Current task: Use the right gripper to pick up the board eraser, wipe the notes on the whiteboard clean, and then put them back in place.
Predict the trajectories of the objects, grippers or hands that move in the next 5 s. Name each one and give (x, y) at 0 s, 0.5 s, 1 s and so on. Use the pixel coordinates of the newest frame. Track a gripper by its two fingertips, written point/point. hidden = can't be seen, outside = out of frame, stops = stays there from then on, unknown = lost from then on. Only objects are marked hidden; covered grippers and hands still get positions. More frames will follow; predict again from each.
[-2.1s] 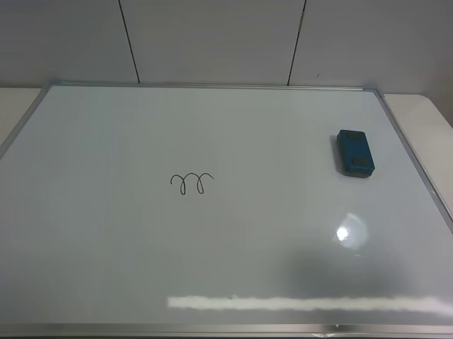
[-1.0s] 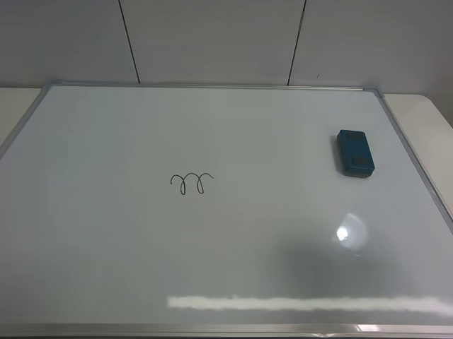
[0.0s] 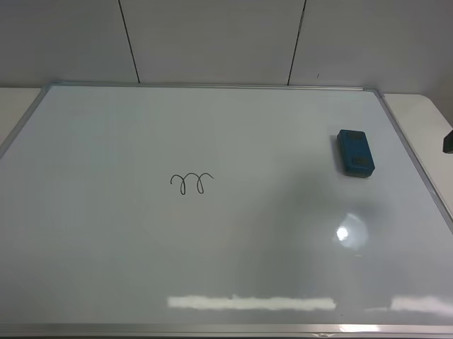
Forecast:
blue board eraser: (355, 153) (355, 153) (355, 153) (355, 153) (355, 153) (356, 154) (356, 155) (356, 156) (328, 143) (279, 132) (215, 138)
black robot gripper: (444, 152)/(452, 159) (410, 135)/(452, 142) (380, 134)/(436, 141) (353, 140)/(408, 147) (334, 145)/(384, 153) (330, 151)/(375, 157) (336, 154)/(373, 159) (341, 158)/(371, 161) (315, 148)/(344, 144) (269, 139)/(293, 128) (207, 146)/(227, 131)

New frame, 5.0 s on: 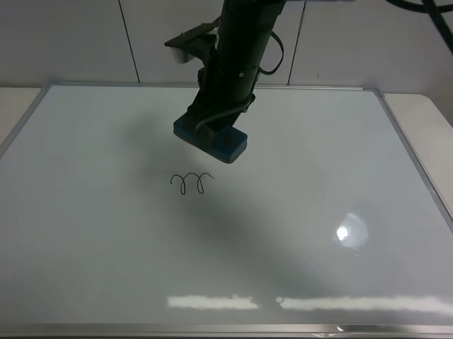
blue board eraser: (210, 138) (192, 169) (185, 185) (186, 193) (204, 178) (221, 163) (209, 169) (169, 198) (160, 204) (179, 167) (217, 129)
black robot gripper: (202, 146)/(222, 131) (185, 178)/(201, 161) (179, 196)/(194, 177) (179, 204)/(194, 185) (196, 187)/(214, 170) (213, 170)/(233, 156) (202, 180)/(218, 162) (163, 211)/(177, 189) (154, 218)/(168, 195) (166, 182)/(189, 159) (202, 140)/(231, 121)

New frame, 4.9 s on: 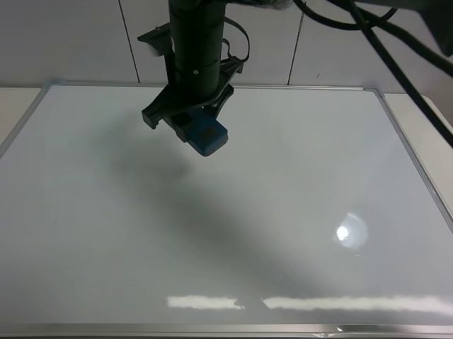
blue board eraser: (199, 129) (276, 128) (330, 140) (355, 157) (375, 174) (369, 180) (363, 186) (358, 191) stops
black robot gripper: (184, 141)/(212, 121) (261, 137)/(292, 122) (314, 148)/(348, 140) (339, 163)/(372, 159) (357, 178)/(389, 176) (348, 183)/(389, 182) (339, 189)/(388, 189) (334, 187)/(391, 188) (375, 144)/(421, 147) (430, 106)/(452, 111) outside

